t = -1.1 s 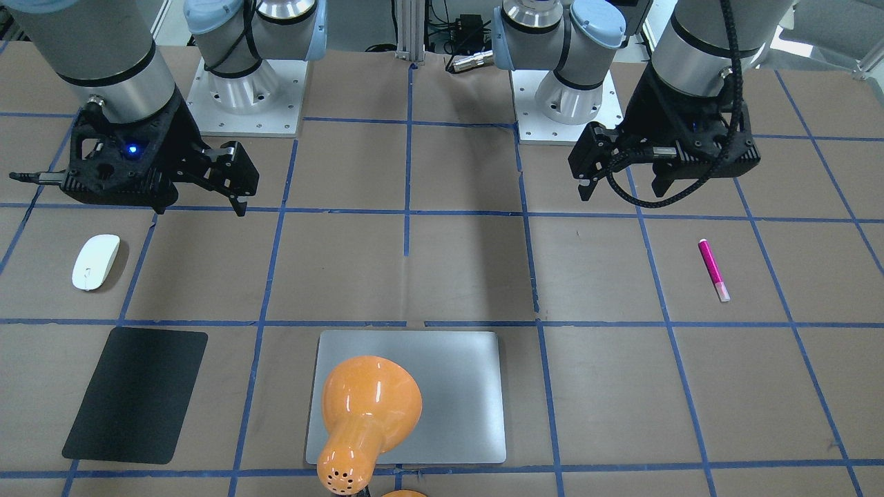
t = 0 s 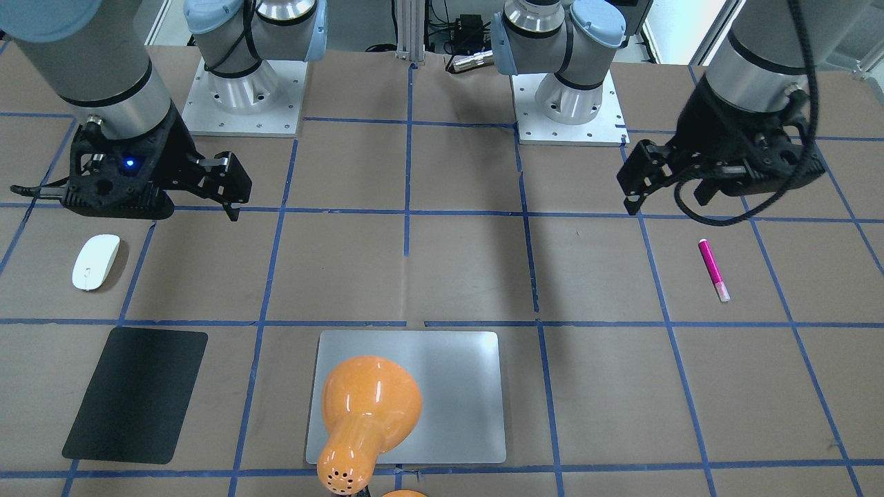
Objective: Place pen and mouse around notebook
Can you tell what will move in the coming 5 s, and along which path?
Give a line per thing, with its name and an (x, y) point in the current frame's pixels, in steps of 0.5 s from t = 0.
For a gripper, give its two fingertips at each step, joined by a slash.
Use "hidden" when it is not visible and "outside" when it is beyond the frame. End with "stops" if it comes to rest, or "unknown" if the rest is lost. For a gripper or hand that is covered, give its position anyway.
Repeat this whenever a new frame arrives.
white computer mouse: (95, 262) (95, 262) (95, 262) (95, 262) (95, 262) (95, 262) (93, 289) (107, 332) (132, 383) (139, 391) (140, 384)
pink pen: (713, 271) (713, 271) (713, 271) (713, 271) (713, 271) (713, 271) (724, 275) (699, 282) (649, 291) (572, 282) (485, 268)
robot's left gripper: (693, 202)/(629, 210) (779, 232)/(733, 251) (772, 260)/(728, 267) (735, 257)/(695, 262) (727, 264)/(691, 268) (717, 270)/(704, 271) (723, 272)/(715, 274) (708, 284)/(702, 289) (618, 292)/(615, 299) (495, 272)/(493, 280) (422, 254)/(421, 262)
robot's right gripper: (235, 215)/(164, 213) (151, 240)/(85, 239) (104, 251)/(47, 251) (111, 251)/(60, 251) (122, 256)/(74, 256) (118, 260)/(82, 259) (104, 274)/(69, 273) (158, 338)/(119, 339) (164, 385)/(125, 387) (156, 381)/(117, 382) (158, 370)/(120, 369)

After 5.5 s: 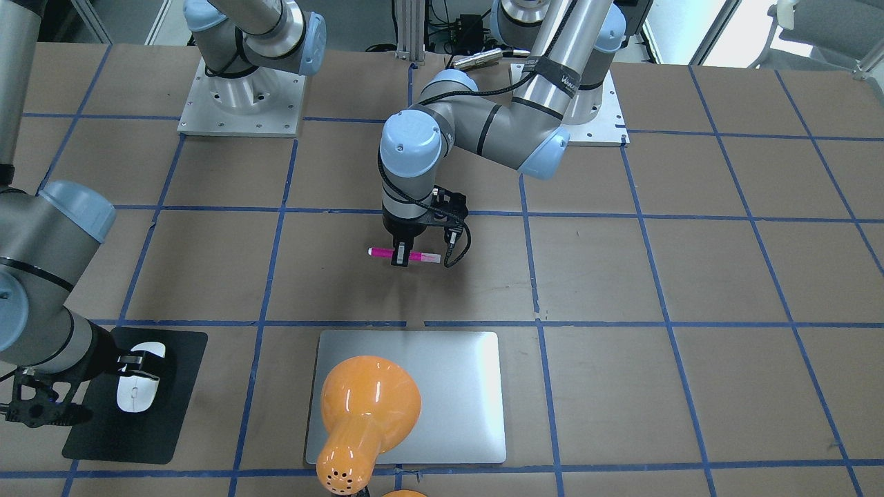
robot's left gripper: (404, 253)/(402, 261) (407, 242)/(401, 272) (451, 234)/(417, 264) (574, 205)/(515, 209) (639, 178)/(574, 172) (643, 173)/(577, 166) stops
robot's right gripper: (158, 372)/(101, 367) (152, 352)/(89, 348) (174, 236)/(102, 231) (251, 198)/(179, 194) (269, 229)/(196, 226) (236, 228)/(162, 223) (248, 218)/(175, 214) stops

